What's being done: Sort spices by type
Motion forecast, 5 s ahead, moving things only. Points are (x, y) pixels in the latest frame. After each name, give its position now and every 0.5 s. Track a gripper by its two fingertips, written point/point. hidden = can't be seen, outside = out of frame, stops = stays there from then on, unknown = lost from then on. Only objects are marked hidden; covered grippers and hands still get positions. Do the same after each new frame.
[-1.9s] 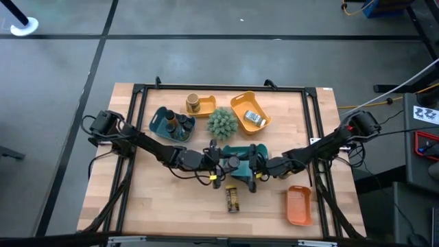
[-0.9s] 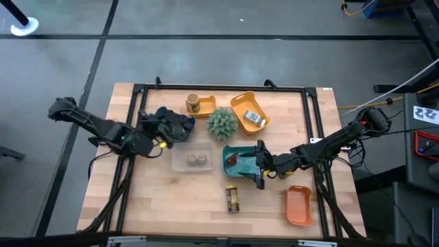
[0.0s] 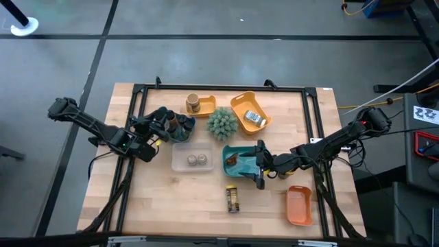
robot's right gripper: (238, 172)/(240, 156) (238, 172)/(240, 156) (238, 172)/(240, 156) (238, 172)/(240, 156) (238, 172)/(240, 156) (238, 172)/(240, 156) (238, 172)/(240, 156) (238, 172)/(240, 156) (238, 174)/(240, 158) (241, 184)/(241, 172) (244, 190)/(251, 180)

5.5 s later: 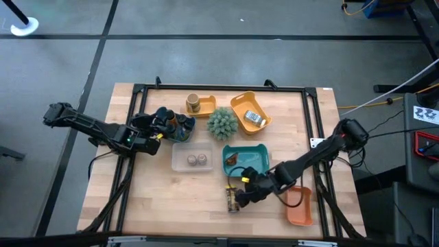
spice jar with yellow lid: (233, 198) (233, 198) (233, 198) (234, 199) (237, 198) (241, 196) (247, 201) (265, 210) (285, 209) (292, 208) (292, 204)
robot's left gripper: (158, 114)/(167, 117) (158, 114)/(167, 117) (157, 113)/(167, 117) (158, 114)/(168, 118) (159, 115)/(169, 119) (159, 115)/(169, 119) (159, 115)/(169, 119) (161, 115)/(170, 119) (163, 115)/(173, 119) (165, 115)/(175, 119) (167, 115)/(177, 119)
robot's right gripper: (235, 199)/(246, 193) (232, 193)/(245, 190) (229, 196)/(241, 194) (228, 196)/(240, 192) (230, 195)/(239, 193) (235, 194)/(242, 192) (241, 203)/(247, 199) (259, 213)/(263, 207) (278, 212)/(281, 204) (288, 211)/(290, 201) (287, 207)/(289, 198)

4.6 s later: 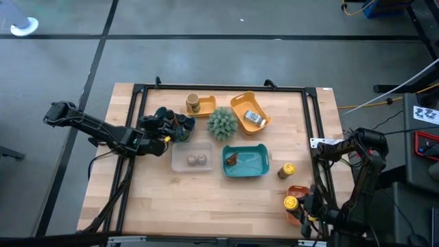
spice jar with yellow lid: (293, 207) (291, 203) (290, 198) (287, 195) (287, 194) (287, 193) (287, 193) (289, 194) stops
salmon-orange rectangular tray: (299, 205) (299, 205) (296, 205) (292, 205) (291, 204) stops
robot's right gripper: (288, 210)/(290, 201) (286, 207)/(289, 198) (284, 200)/(286, 191) (279, 194)/(282, 186) (280, 194)/(283, 186) (280, 194)/(283, 186) (280, 195)/(284, 185) (283, 197)/(288, 185) (287, 200)/(293, 188) (290, 196)/(297, 184) (288, 181)/(298, 172)

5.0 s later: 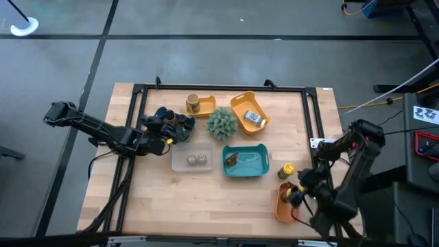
spice jar with yellow lid: (286, 171) (286, 171) (286, 171) hidden hidden hidden hidden hidden (275, 175) (272, 186) (286, 208)
robot's left gripper: (168, 114)/(177, 120) (184, 129)/(187, 140) (170, 121)/(174, 132) (170, 127)/(172, 138) stops
robot's right gripper: (288, 181)/(298, 172) (288, 168)/(299, 159) (286, 165)/(297, 157) (289, 168)/(298, 158) (288, 170)/(296, 160) (287, 172)/(295, 162) (284, 175)/(292, 166) (283, 174)/(289, 166) (274, 176)/(280, 169) (273, 185)/(279, 179) (287, 207)/(295, 201)

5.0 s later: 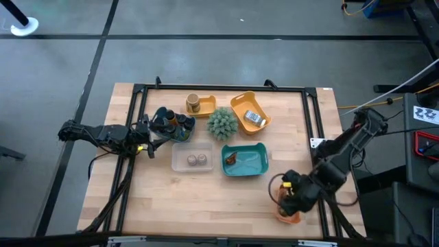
robot's left gripper: (169, 127)/(171, 138) (169, 127)/(171, 138) (169, 127)/(171, 138) (169, 128)/(171, 138) (169, 128)/(171, 138) (169, 128)/(171, 138) (169, 126)/(171, 137) (169, 128)/(171, 139) (169, 129)/(171, 140) (173, 140)/(171, 151) (173, 146)/(169, 157)

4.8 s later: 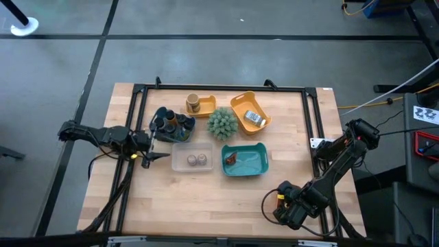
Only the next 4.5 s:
robot's left gripper: (173, 143)/(171, 154) (171, 150)/(166, 162) stops
robot's right gripper: (284, 211)/(293, 204) (284, 211)/(293, 204) (282, 214)/(291, 207) (281, 215)/(290, 208) (280, 217)/(289, 210) (280, 217)/(289, 210) (281, 218)/(289, 211) (280, 218)/(290, 211) (278, 221)/(290, 212) (282, 220)/(295, 211)

